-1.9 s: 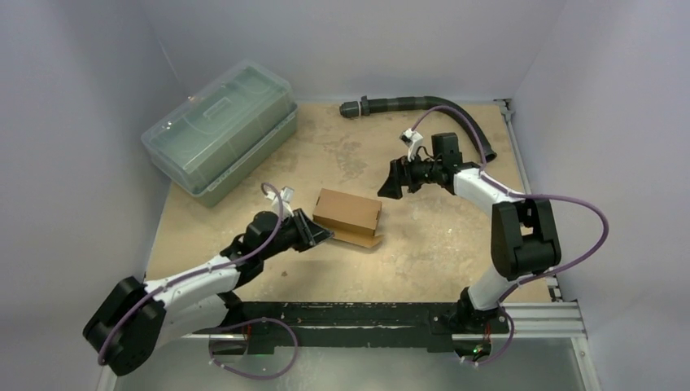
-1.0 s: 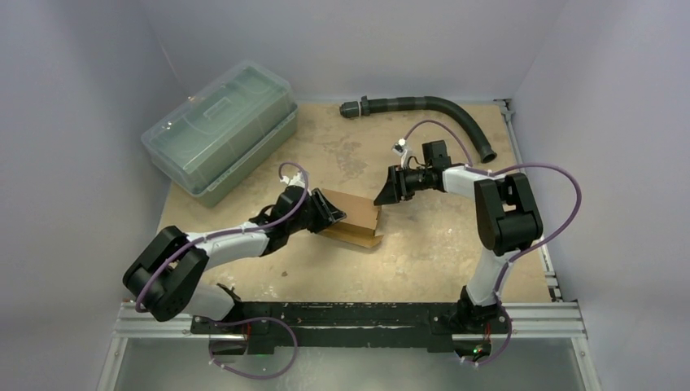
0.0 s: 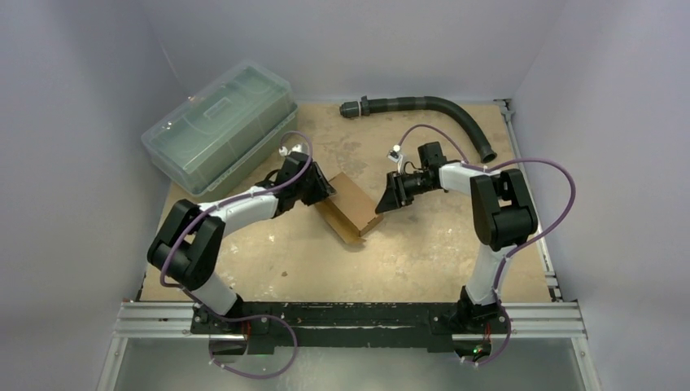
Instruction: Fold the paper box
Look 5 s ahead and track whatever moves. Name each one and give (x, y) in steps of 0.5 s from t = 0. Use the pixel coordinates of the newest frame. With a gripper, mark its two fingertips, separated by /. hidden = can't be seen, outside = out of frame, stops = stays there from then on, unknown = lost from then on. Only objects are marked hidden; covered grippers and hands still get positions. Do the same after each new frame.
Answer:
robot's left gripper: (327, 196)/(334, 192) (321, 204)/(340, 208) (349, 234)/(364, 256) (346, 236)/(356, 253) (348, 236)/(355, 248) (352, 235)/(359, 247) (357, 234)/(361, 242) (356, 235)/(357, 236) (354, 236)/(354, 237) stops
robot's right gripper: (375, 210)/(380, 209) (384, 195)/(396, 181) (389, 213)/(393, 186) (389, 216)/(391, 189) (386, 221)/(388, 195) (386, 223)/(387, 197) (385, 224)/(386, 199) (384, 221)/(386, 197) (372, 208)/(381, 199) (372, 211)/(378, 209) (372, 210)/(377, 209)

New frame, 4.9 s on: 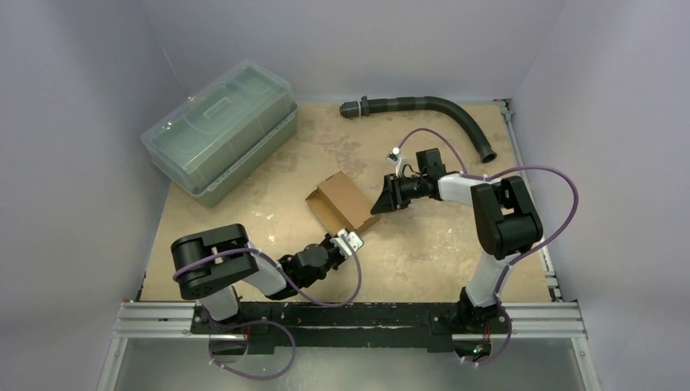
robot's left gripper: (350, 237)/(351, 238) (351, 237)/(351, 238) (351, 235)/(352, 235) (358, 227)/(358, 228) (358, 216)/(369, 225) (327, 239)/(327, 239) (341, 241)/(341, 240) (355, 225)/(355, 224) (327, 226)/(328, 226) (298, 215)/(299, 215) (319, 189)/(320, 189)

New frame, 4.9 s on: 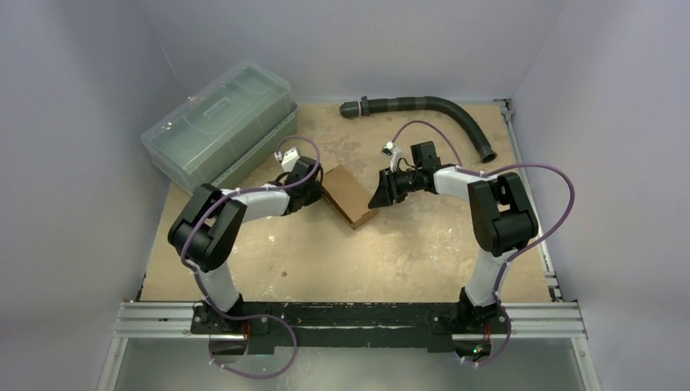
robot's left gripper: (317, 193)/(318, 192) (305, 202)/(309, 200) (306, 202)/(326, 192) (316, 188)/(332, 177) (325, 180)/(328, 179) (312, 196)/(320, 191) (311, 219)/(325, 211) (337, 220)/(342, 216) (338, 220)/(345, 214) (344, 233)/(354, 226) (352, 232)/(355, 230)

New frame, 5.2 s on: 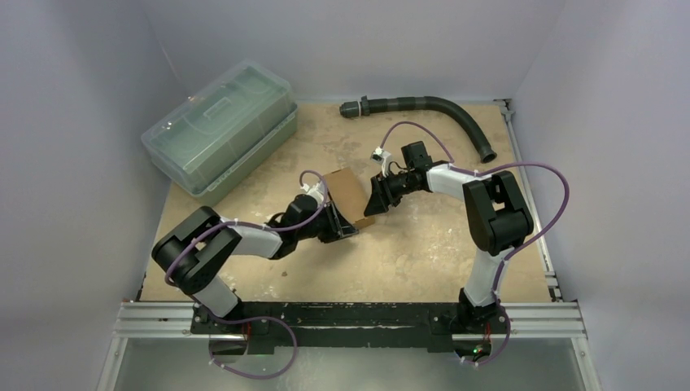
brown cardboard box: (348, 200) (350, 199) (351, 199) (351, 199) (352, 201) (353, 201) (356, 201) (361, 206) (362, 207) (365, 207) (370, 206)
robot's left gripper: (352, 232)/(357, 230) (343, 228)/(346, 228) (346, 221)/(349, 221) (320, 193)/(341, 193) (314, 205)/(334, 196) (335, 194)/(343, 190) (341, 187)/(342, 187) (342, 201)/(344, 200) (330, 206)/(340, 203) (320, 220)/(331, 215) (327, 215)/(337, 210)
robot's right gripper: (365, 214)/(371, 208) (364, 214)/(371, 209) (365, 213)/(371, 207) (363, 216)/(371, 208) (368, 213)/(379, 201) (371, 211)/(381, 198) (376, 202)/(386, 190) (379, 203)/(390, 201) (377, 206)/(384, 206) (379, 206)/(381, 206) (388, 202)/(389, 203)

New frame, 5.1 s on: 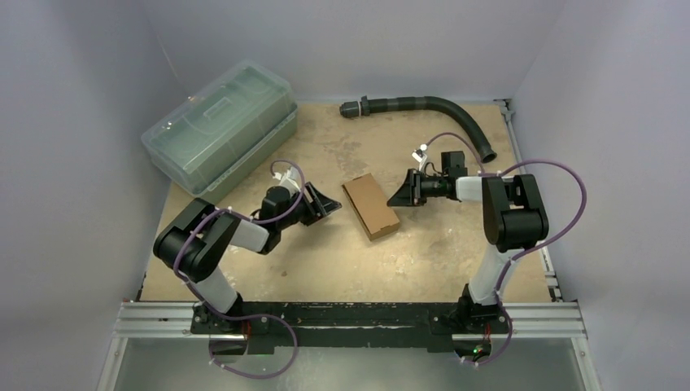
robot's left gripper: (330, 210)/(340, 204) (337, 189)/(352, 181) (345, 187)/(356, 181) (351, 183)/(355, 182) (342, 187)/(349, 183) (335, 200)/(345, 193) (345, 202)/(353, 194) (347, 199)/(353, 194) (352, 195)/(354, 194) (346, 196)/(348, 194) (343, 207)/(346, 205)
robot's right gripper: (388, 202)/(391, 203) (389, 199)/(397, 197) (390, 200)/(398, 196) (379, 194)/(387, 189) (379, 192)/(383, 189) (379, 191)/(382, 189) (369, 197)/(371, 195) (372, 189)/(380, 179) (376, 198)/(382, 192) (365, 200)/(370, 192) (350, 206)/(353, 197)

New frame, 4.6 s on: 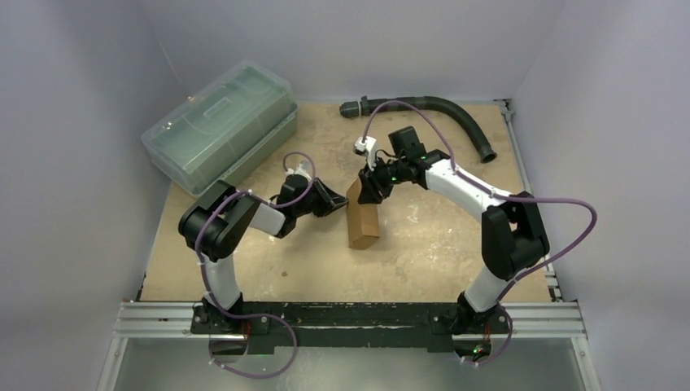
brown cardboard box: (362, 214) (361, 215) (360, 215) (360, 215) (359, 215) (351, 211) (350, 199) (364, 190) stops
robot's left gripper: (346, 202)/(347, 200) (338, 205)/(341, 202) (337, 201)/(352, 199) (348, 199)/(378, 202) (348, 209)/(374, 213) (341, 215)/(359, 216) (342, 194)/(354, 191) (359, 187)/(371, 183) (327, 160)/(353, 158) (276, 150)/(308, 151) (307, 190)/(308, 190)
robot's right gripper: (359, 201)/(363, 193) (349, 210)/(351, 200) (376, 197)/(377, 185) (400, 183)/(406, 171) (400, 184)/(407, 172) (400, 184)/(407, 172) (400, 186)/(406, 174) (404, 185)/(411, 174) (414, 181)/(423, 170) (442, 155)/(469, 135) (437, 174)/(464, 159)

